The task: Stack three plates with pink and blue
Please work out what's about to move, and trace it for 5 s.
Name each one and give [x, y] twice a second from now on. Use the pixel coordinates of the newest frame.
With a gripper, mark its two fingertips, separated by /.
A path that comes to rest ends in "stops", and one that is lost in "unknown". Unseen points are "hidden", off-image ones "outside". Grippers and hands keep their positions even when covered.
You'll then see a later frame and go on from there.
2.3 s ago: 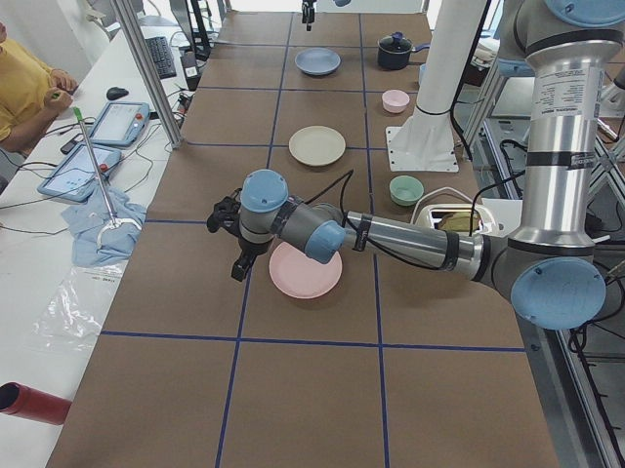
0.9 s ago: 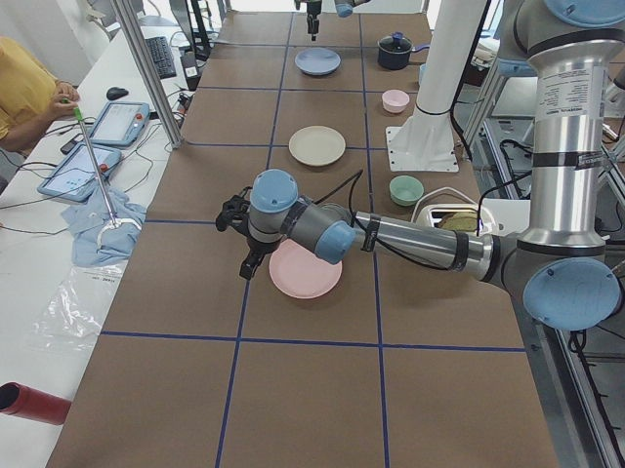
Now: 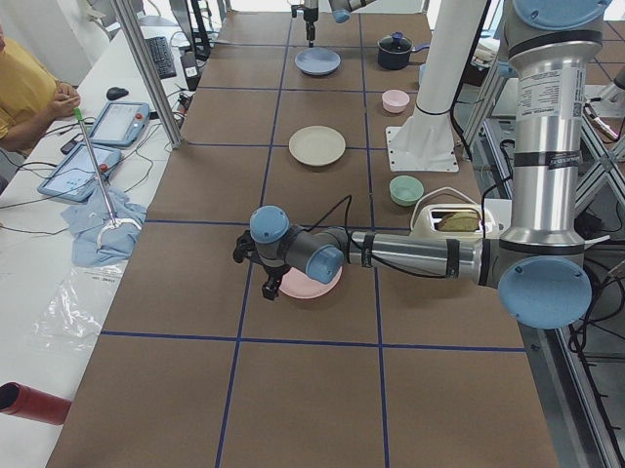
pink plate: [306, 268] [305, 267] [307, 246] [310, 222] [314, 193] [319, 154] [319, 142] stops
robot's left gripper: [276, 294]/[289, 267] [295, 301]/[306, 275] [302, 307]/[312, 285] [308, 293]/[309, 289] [304, 207]/[305, 205] [318, 155]/[318, 153] [321, 157]/[321, 148] [321, 154]/[321, 132] [314, 148]/[314, 125] [315, 145]/[314, 122] [309, 147]/[307, 124]
robot's right gripper: [312, 45]/[309, 38] [311, 45]/[308, 38] [310, 45]/[308, 38] [311, 43]/[308, 37] [311, 43]/[308, 37] [312, 43]/[309, 37] [313, 44]/[309, 37] [314, 47]/[311, 40] [317, 53]/[314, 47] [317, 54]/[316, 51] [318, 53]/[318, 52]

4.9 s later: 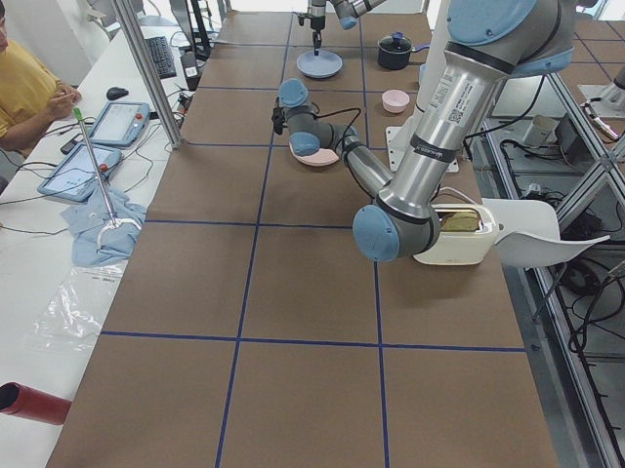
blue plate: [319, 64] [314, 76] [309, 87] [313, 111] [316, 127] [317, 135] [318, 142] stops
robot's left gripper: [313, 146]/[311, 123] [296, 157]/[296, 132] [283, 181]/[286, 156] [279, 189]/[283, 164] [279, 189]/[283, 164] [280, 188]/[283, 162] [272, 198]/[278, 173] [263, 235]/[275, 211] [235, 295]/[254, 268] [219, 314]/[241, 285] [223, 319]/[244, 290]
robot's right gripper: [317, 53]/[317, 52] [314, 50]/[314, 49] [310, 69]/[310, 68] [319, 103]/[319, 103] [324, 112]/[325, 112] [327, 118]/[330, 115] [310, 97]/[316, 94] [301, 66]/[304, 60] [306, 29]/[307, 21] [305, 15]/[304, 6] [306, 16]/[305, 8]

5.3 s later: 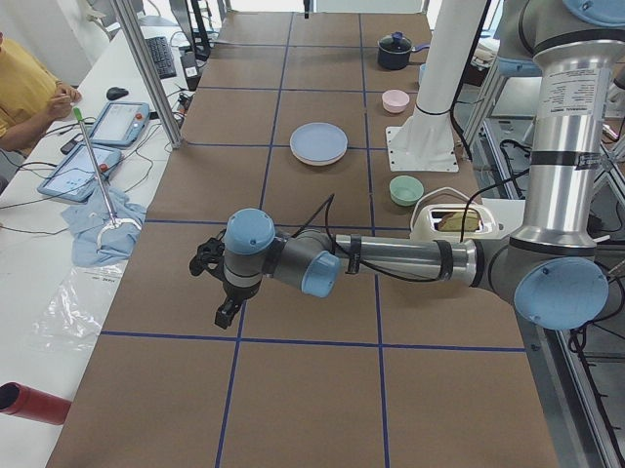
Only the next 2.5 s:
robot's left gripper: [227, 322]/[248, 292] [226, 316]/[247, 287] [226, 314]/[247, 285] [226, 313]/[248, 285] [225, 311]/[247, 282] [222, 305]/[244, 277]

